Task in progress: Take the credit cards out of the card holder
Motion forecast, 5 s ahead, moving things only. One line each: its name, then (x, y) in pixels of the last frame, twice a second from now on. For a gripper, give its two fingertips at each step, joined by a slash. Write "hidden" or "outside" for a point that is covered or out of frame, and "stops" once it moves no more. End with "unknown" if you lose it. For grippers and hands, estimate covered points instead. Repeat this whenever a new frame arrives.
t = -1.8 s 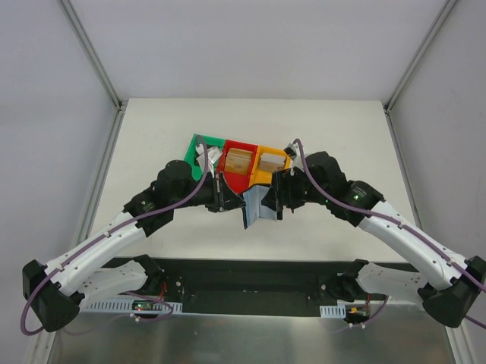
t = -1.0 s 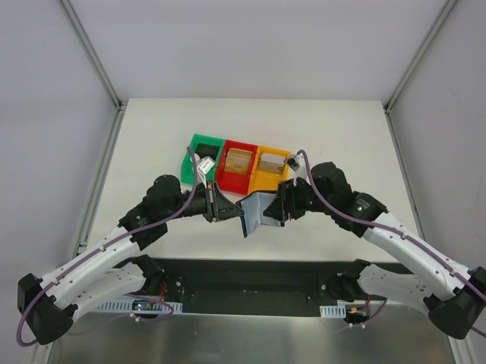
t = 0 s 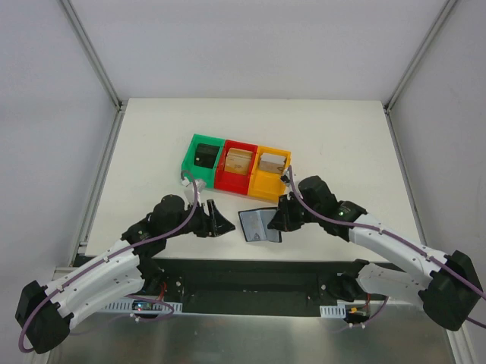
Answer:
robot's left gripper: (224, 225)/(234, 226) (216, 221)/(227, 221) (216, 222)/(227, 221) (215, 222)/(227, 221) (217, 224)/(230, 223) (223, 221)/(234, 220) (222, 223)/(233, 222) (220, 223)/(231, 222) (230, 222)/(237, 222) (253, 222)/(255, 222) (253, 224)/(254, 224)
robot's right gripper: (269, 226)/(269, 226) (272, 231)/(272, 231) (274, 232)/(279, 233) (287, 223)/(298, 223) (274, 236)/(283, 234) (279, 243)/(285, 242) (277, 237)/(281, 236) (277, 231)/(289, 227) (281, 222)/(297, 217) (272, 225)/(279, 224) (267, 225)/(275, 224)

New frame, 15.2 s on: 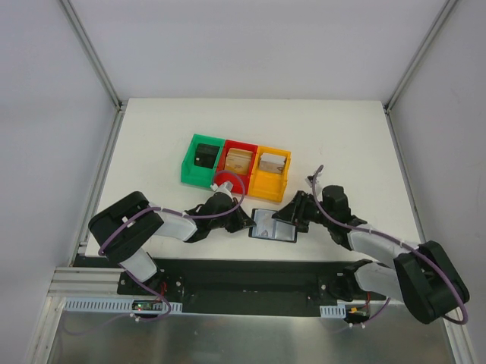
robot's right gripper: (273, 215)/(276, 217) (268, 225)/(272, 227) (269, 227)/(274, 228) (268, 225)/(273, 226) (269, 224)/(272, 225) (269, 221)/(271, 222) (269, 220)/(271, 222) (270, 223)/(270, 223) (270, 224)/(270, 224) (271, 225)/(271, 225) (269, 225)/(272, 227)

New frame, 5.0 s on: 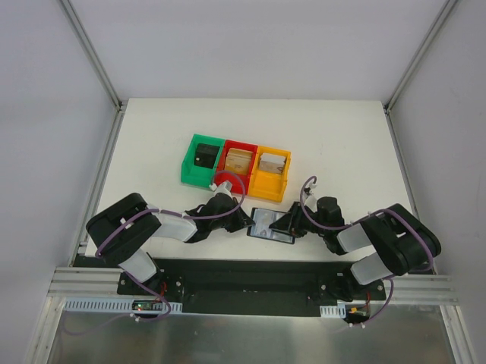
black card holder with clear sleeves: (272, 225) (272, 226) (272, 226) (272, 225) (272, 223) (273, 221) (271, 227) (270, 231) (267, 224) (262, 223) (259, 225)
robot's left gripper: (252, 223)/(252, 223) (252, 223)/(252, 223) (252, 223)/(253, 223) (253, 222)/(254, 222) (253, 221)/(254, 221) (253, 221)/(254, 221) (257, 218)/(257, 218) (253, 220)/(253, 220) (248, 226)/(249, 226) (243, 229)/(244, 229) (236, 226)/(240, 225)

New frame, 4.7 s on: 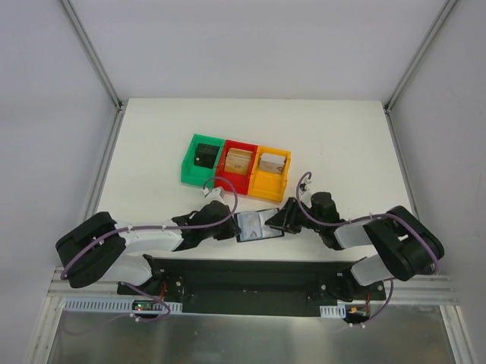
robot's left gripper: (238, 230)/(240, 229) (237, 224)/(238, 223) (241, 224)/(242, 224) (243, 224)/(244, 224) (244, 224)/(245, 224) stops

